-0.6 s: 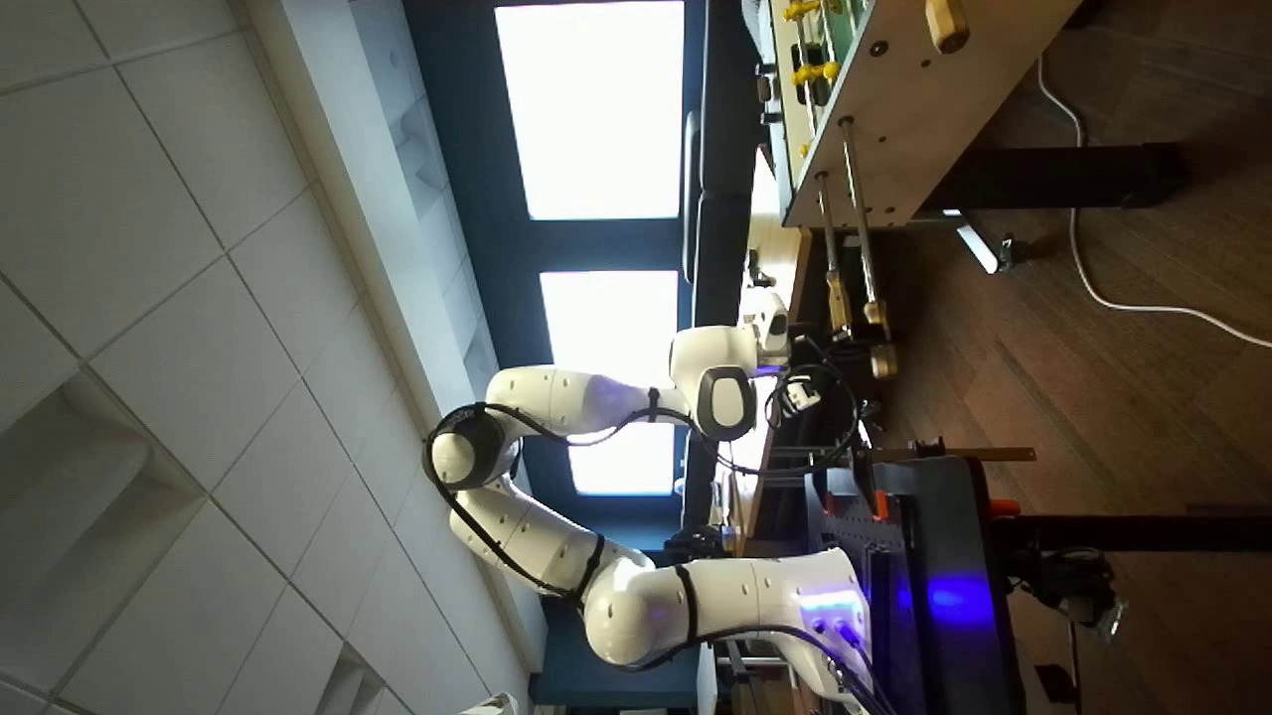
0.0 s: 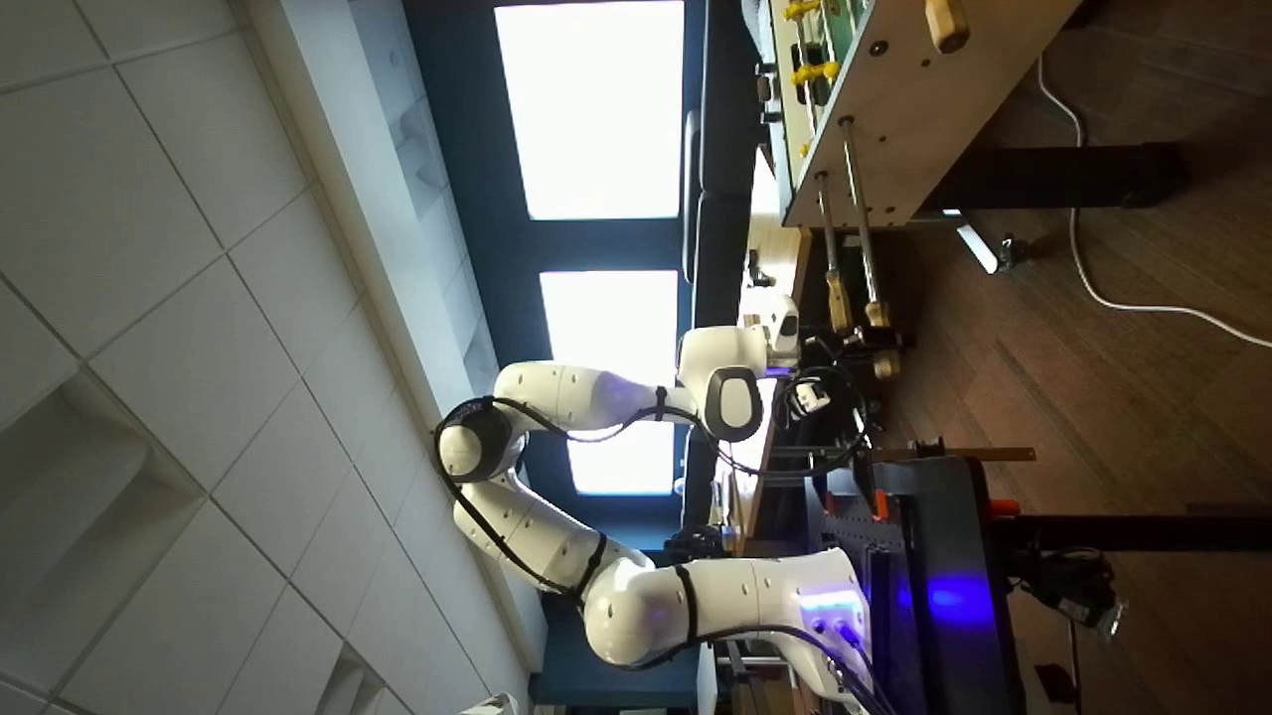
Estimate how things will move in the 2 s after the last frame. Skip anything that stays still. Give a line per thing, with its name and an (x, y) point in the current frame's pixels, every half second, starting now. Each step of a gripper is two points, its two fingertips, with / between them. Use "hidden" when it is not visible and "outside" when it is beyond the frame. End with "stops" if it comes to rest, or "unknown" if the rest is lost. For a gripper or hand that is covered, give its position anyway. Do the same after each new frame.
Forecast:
gripper: (915, 340)/(905, 347) (905, 334)/(889, 350) (827, 301)/(821, 330) (741, 289)/(744, 313) (668, 296)/(671, 313)

